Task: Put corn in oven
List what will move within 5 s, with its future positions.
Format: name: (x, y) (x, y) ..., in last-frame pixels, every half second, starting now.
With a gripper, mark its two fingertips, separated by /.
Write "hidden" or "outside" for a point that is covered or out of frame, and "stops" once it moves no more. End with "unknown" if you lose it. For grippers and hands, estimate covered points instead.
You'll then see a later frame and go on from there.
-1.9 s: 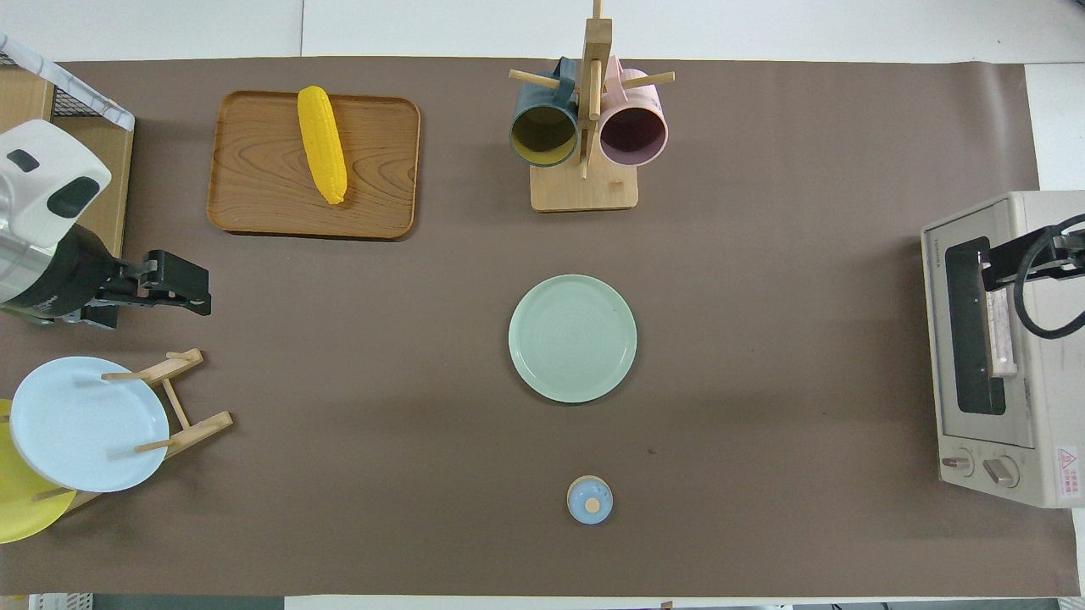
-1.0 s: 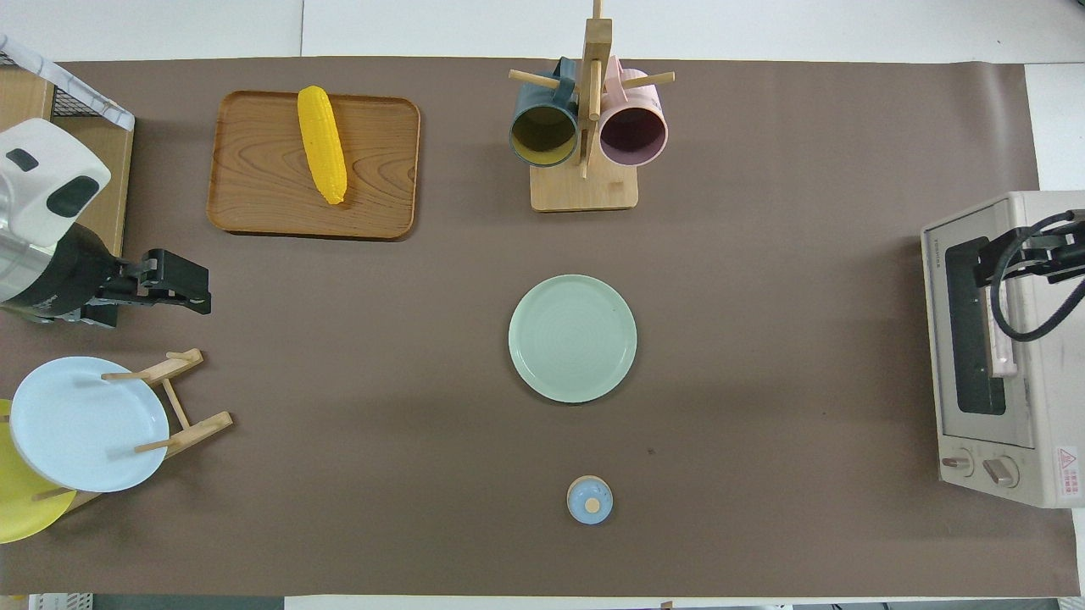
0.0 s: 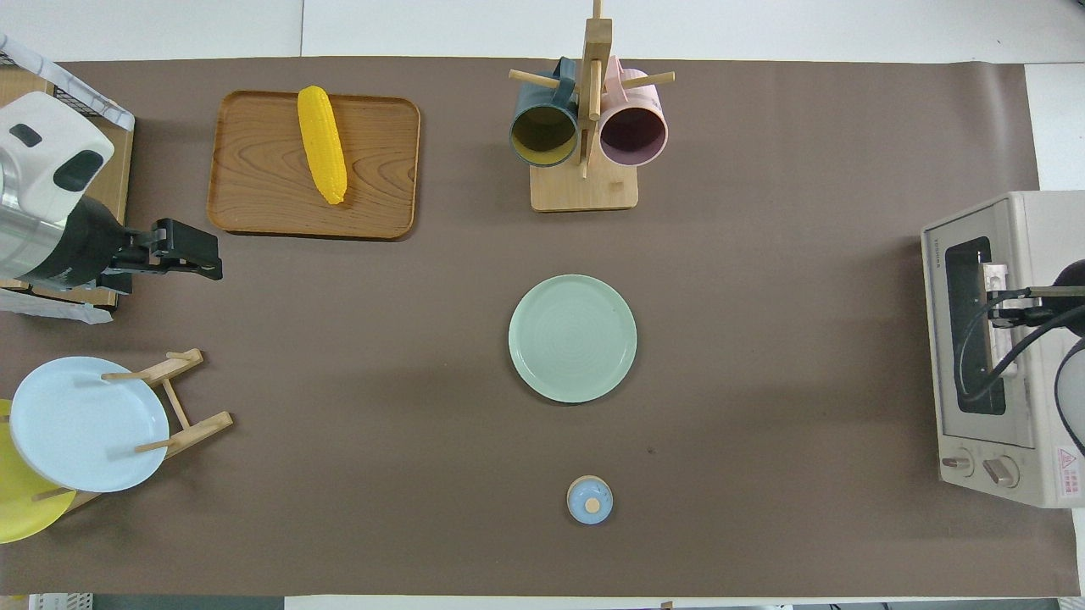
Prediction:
yellow corn cob: (322, 144) (322, 144) (322, 144) (322, 144) (322, 144) (322, 144) (327, 146) (345, 172) (537, 346) (560, 348) (572, 341)
oven door with glass window: (976, 322) (976, 322) (976, 322) (950, 325) (911, 327) (880, 332) stops
robot's left gripper: (207, 266)/(121, 280) (254, 200)/(181, 214) (311, 145)/(252, 157) (331, 129)/(275, 141) (348, 137)/(292, 146) (338, 130)/(300, 136) (340, 129)/(308, 135) (379, 180)/(341, 191) (548, 319)/(510, 330) (587, 329)/(554, 337) (594, 326)/(560, 333)
robot's right gripper: (1001, 317)/(1000, 317) (1007, 319)/(1006, 319) (1007, 316)/(1006, 316) (963, 316)/(962, 316) (880, 314)/(880, 314) (820, 310)/(820, 310) (817, 317)/(816, 317) (808, 318)/(802, 317) (820, 317)/(768, 317) stops

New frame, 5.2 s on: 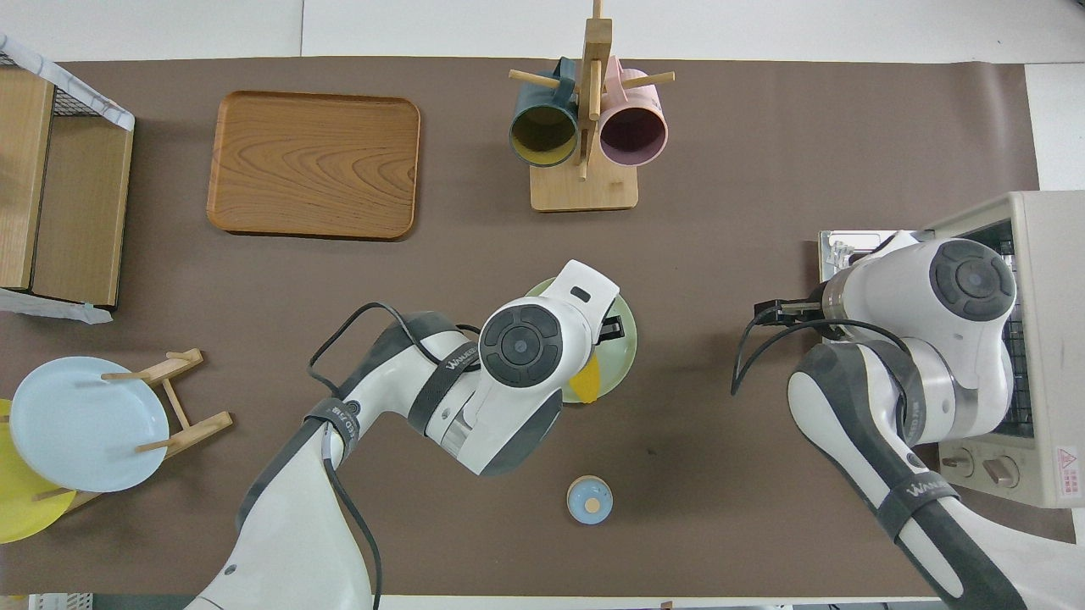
yellow corn cob: (578, 337) (578, 337) (578, 337) hidden hidden (578, 337) (585, 338) (676, 323) (802, 299) hidden hidden
light green plate: (573, 339) (573, 339) (573, 339) (573, 339) (573, 339) (573, 339) (580, 339) (667, 325) (787, 304) hidden hidden
robot's left gripper: (600, 325)/(554, 335) (550, 290)/(486, 312) (375, 256)/(302, 279) (241, 300)/(155, 317) (214, 321)/(125, 337) (220, 283)/(132, 298) stops
robot's right gripper: (826, 317)/(765, 316) (826, 317)/(765, 316) (776, 314)/(711, 317) (650, 311)/(580, 314) (534, 331)/(472, 333) (534, 337)/(487, 341) (525, 351)/(516, 352) (559, 330)/(557, 330) (698, 297)/(696, 297) (849, 314)/(846, 314) (893, 321)/(891, 321)

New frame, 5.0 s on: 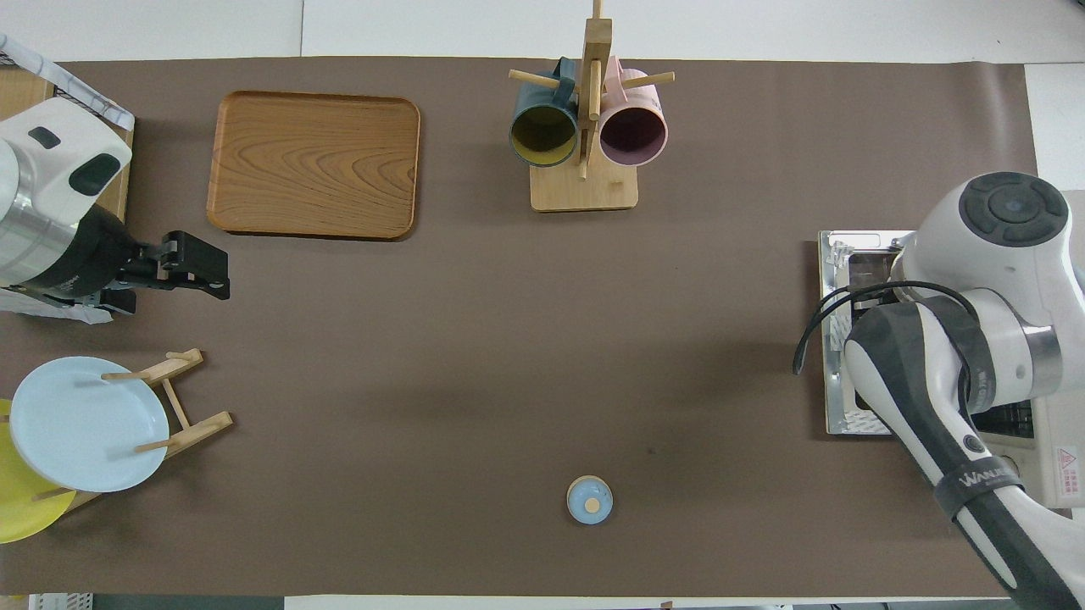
oven door with glass window: (880, 332) (880, 332) (880, 332) (880, 332) (880, 332) (880, 332) (880, 332) (880, 332) (880, 332) (882, 332) (904, 329)
robot's left gripper: (216, 284)/(128, 299) (198, 284)/(107, 299) (195, 284)/(103, 300) (195, 284)/(103, 300) (185, 284)/(94, 300) (191, 288)/(100, 302) (191, 288)/(100, 303) (195, 297)/(105, 311) (193, 299)/(104, 314) (184, 297)/(95, 313) (183, 295)/(94, 312)
robot's right gripper: (897, 321)/(895, 321) (920, 328)/(917, 329) (923, 328)/(921, 328) (923, 322)/(911, 323) (904, 313)/(888, 314) (849, 292)/(848, 292) (805, 305)/(804, 305) (801, 314)/(800, 314) (805, 317)/(805, 317) (815, 319)/(814, 319) (854, 314)/(854, 314)

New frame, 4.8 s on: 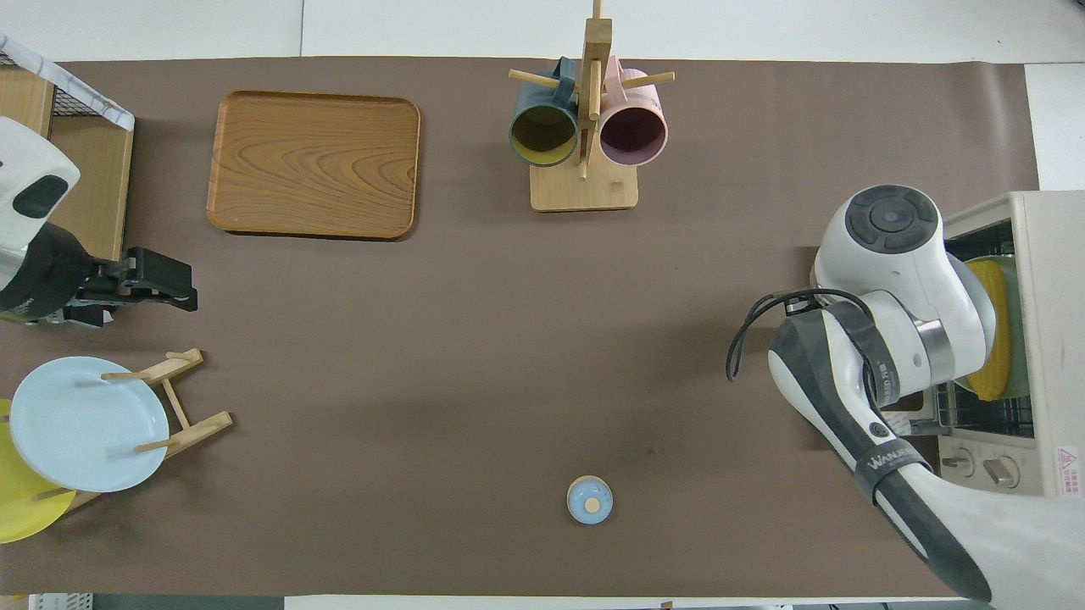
light green plate: (1002, 329) hidden hidden (1029, 329) stops
oven door with glass window: (887, 330) (937, 326) (972, 322) stops
robot's right gripper: (833, 316)/(833, 317) (930, 309)/(929, 309) (999, 308)/(999, 308) (1021, 326)/(1020, 326) (1030, 302)/(1029, 302) (1027, 292)/(988, 292) (1058, 294)/(969, 294) (1051, 302)/(959, 304) (1049, 293)/(957, 292) (1063, 262)/(968, 259) (1070, 263)/(976, 259)

